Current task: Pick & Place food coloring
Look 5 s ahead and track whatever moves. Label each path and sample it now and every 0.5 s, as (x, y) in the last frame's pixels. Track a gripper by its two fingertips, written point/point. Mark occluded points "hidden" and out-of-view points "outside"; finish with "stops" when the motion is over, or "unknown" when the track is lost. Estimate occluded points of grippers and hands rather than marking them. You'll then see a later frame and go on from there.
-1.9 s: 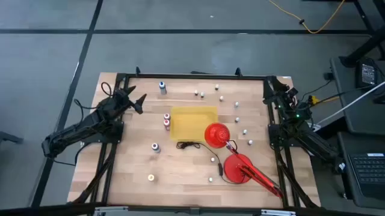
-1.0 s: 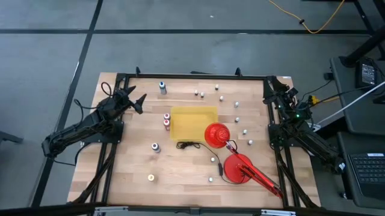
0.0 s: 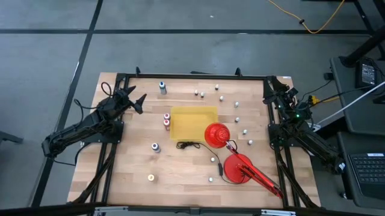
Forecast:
robot's right gripper: (264, 80)/(272, 76) (264, 80)/(272, 76) (264, 80)/(272, 76) (264, 80)/(272, 76) (264, 80)/(272, 76) (264, 80)/(271, 76) (260, 73)/(270, 66) (253, 58)/(260, 44) (240, 56)/(239, 38) (226, 72)/(217, 53) (211, 114)/(197, 93)

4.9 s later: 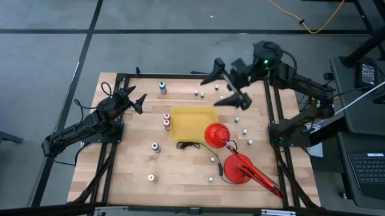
robot's right gripper: (214, 105)/(200, 85) (203, 156)/(188, 136) (202, 199)/(187, 180) (210, 203)/(198, 186) (209, 197)/(197, 182) (211, 189)/(200, 175) (215, 184)/(204, 172) (214, 181)/(206, 172) (215, 180)/(209, 173) (214, 182)/(209, 175) (213, 183)/(208, 176)

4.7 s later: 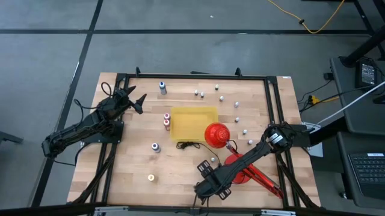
robot's right gripper: (213, 183)/(208, 176) (213, 182)/(209, 177) (213, 180)/(212, 178) (204, 178)/(202, 175) (193, 148)/(192, 145) (191, 118)/(191, 116) (197, 117)/(198, 114) (199, 122)/(201, 120) (204, 129)/(206, 127) (207, 131)/(208, 130) (205, 132)/(210, 129)

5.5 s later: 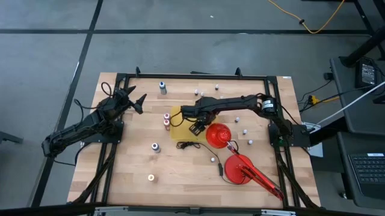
robot's right gripper: (203, 127)/(208, 122) (197, 118)/(200, 112) (197, 138)/(195, 126) (204, 170)/(196, 159) (210, 168)/(201, 159) (213, 166)/(205, 158) (217, 164)/(209, 156) (218, 162)/(210, 154) (217, 161)/(212, 156) (216, 161)/(213, 158) (215, 161)/(213, 159)

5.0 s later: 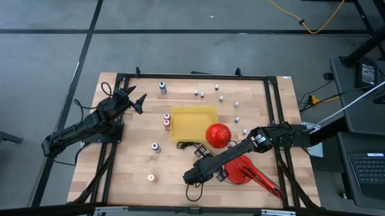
robot's right gripper: (215, 161)/(213, 159) (215, 160)/(214, 159) (212, 162)/(210, 160) (205, 161)/(203, 159) (201, 149)/(199, 147) (197, 142)/(196, 140) (195, 132)/(194, 130) (192, 124)/(191, 122) (195, 121)/(196, 119) (199, 125)/(200, 123) (204, 128)/(204, 126)

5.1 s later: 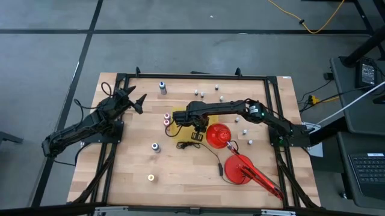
robot's right gripper: (204, 129)/(205, 126) (205, 131)/(206, 129) (204, 130)/(205, 128) (203, 128)/(205, 123) (199, 116)/(204, 107) (212, 100)/(222, 93) (241, 108)/(252, 105) (252, 125)/(263, 120) (253, 134)/(265, 130) (250, 139)/(261, 136) (246, 141)/(256, 136)

